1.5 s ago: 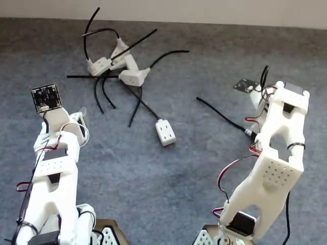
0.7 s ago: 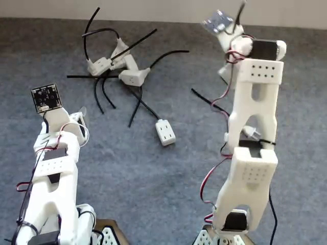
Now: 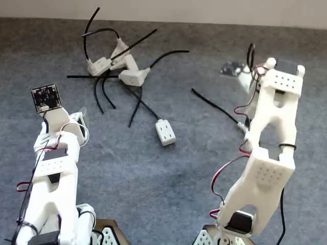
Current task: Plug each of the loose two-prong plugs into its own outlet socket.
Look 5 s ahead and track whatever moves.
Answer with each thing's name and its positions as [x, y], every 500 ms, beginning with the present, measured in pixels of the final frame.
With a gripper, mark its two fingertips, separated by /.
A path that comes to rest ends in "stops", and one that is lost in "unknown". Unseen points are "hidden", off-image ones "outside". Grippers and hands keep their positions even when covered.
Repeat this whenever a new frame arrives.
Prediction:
white two-prong plug with black cord: [248, 130] [248, 129] [247, 128] [247, 128] [235, 99] [221, 62] [209, 71] [213, 115] [210, 119] [213, 118] [216, 108]
left gripper: [65, 113]/[84, 107] [65, 113]/[84, 107] [65, 113]/[84, 107] [65, 113]/[84, 107] [65, 113]/[84, 107] [65, 113]/[84, 107] [69, 113]/[88, 107] [90, 109]/[110, 106] [141, 95]/[162, 98] [197, 100]/[214, 118] [204, 104]/[226, 123]
right gripper: [248, 128]/[264, 116] [247, 130]/[260, 120] [246, 132]/[255, 123] [246, 133]/[255, 124] [233, 105]/[243, 95] [218, 68]/[228, 59] [203, 76]/[217, 67] [204, 119]/[221, 109] [201, 121]/[218, 112] [203, 120]/[220, 112] [206, 109]/[223, 102]

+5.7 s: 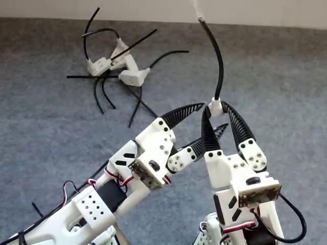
white two-prong plug with black cord: [216, 105] [215, 118] [213, 131] [212, 129] [209, 108] [203, 97] hidden hidden hidden hidden hidden
left gripper: [204, 104]/[228, 124] [203, 102]/[224, 118] [201, 100]/[219, 113] [197, 99]/[211, 112] [153, 95]/[164, 105] [84, 95]/[100, 95] [65, 110]/[79, 109] [61, 113]/[75, 112] stops
right gripper: [207, 106]/[222, 102] [206, 118]/[221, 113] [205, 131]/[220, 125] [204, 129]/[220, 122] [200, 108]/[216, 102] [186, 101]/[201, 95] [165, 110]/[179, 105] [162, 120]/[175, 115] [163, 128]/[175, 123] stops

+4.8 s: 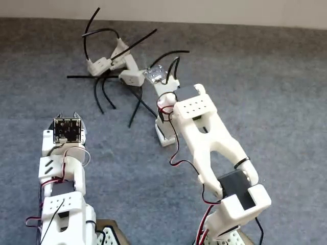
white two-prong plug with black cord: hidden hidden hidden hidden hidden hidden hidden hidden [163, 120] [183, 105] [204, 86]
white outlet socket with black cord: [164, 130] [164, 130] [164, 130] [164, 130] [164, 130] [164, 130] [165, 131] [165, 131] [162, 129] [179, 110] [196, 91]
right gripper: [162, 131]/[175, 126] [162, 130]/[174, 126] [160, 131]/[172, 126] [161, 131]/[173, 126] [161, 131]/[174, 126] [161, 131]/[173, 126] [162, 132]/[174, 127] [162, 133]/[174, 128] [158, 127]/[170, 121] [177, 108]/[190, 103] [197, 88]/[210, 85]

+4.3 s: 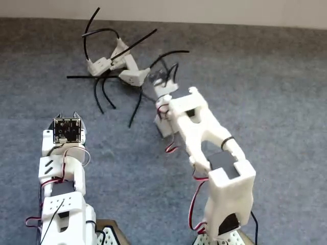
white two-prong plug with black cord: [175, 112] [195, 93] [216, 74] [237, 55] [237, 58] [238, 61] stops
white outlet socket with black cord: [173, 118] [189, 98] [206, 79] [223, 59] stops
left gripper: [61, 113]/[75, 112] [62, 113]/[76, 112] [64, 113]/[77, 112] [65, 112]/[79, 112] [49, 137]/[59, 138] [33, 161]/[39, 165] [23, 176]/[27, 181] outside [48, 181]/[70, 184] [77, 138]/[94, 138] [78, 141]/[92, 140]
right gripper: [169, 116]/[181, 111] [189, 96]/[202, 92] [208, 75]/[223, 73] [228, 55]/[243, 55] [264, 42]/[275, 44] [299, 30]/[308, 34] [321, 23]/[326, 28] outside outside [222, 142]/[258, 143] [201, 153]/[232, 147]

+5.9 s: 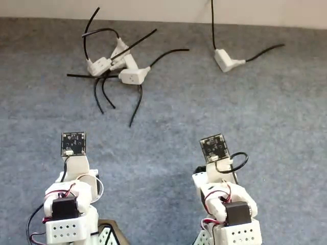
right gripper: [199, 167]/[229, 161] [214, 169]/[245, 167] [226, 169]/[257, 170] [229, 169]/[260, 171] stops

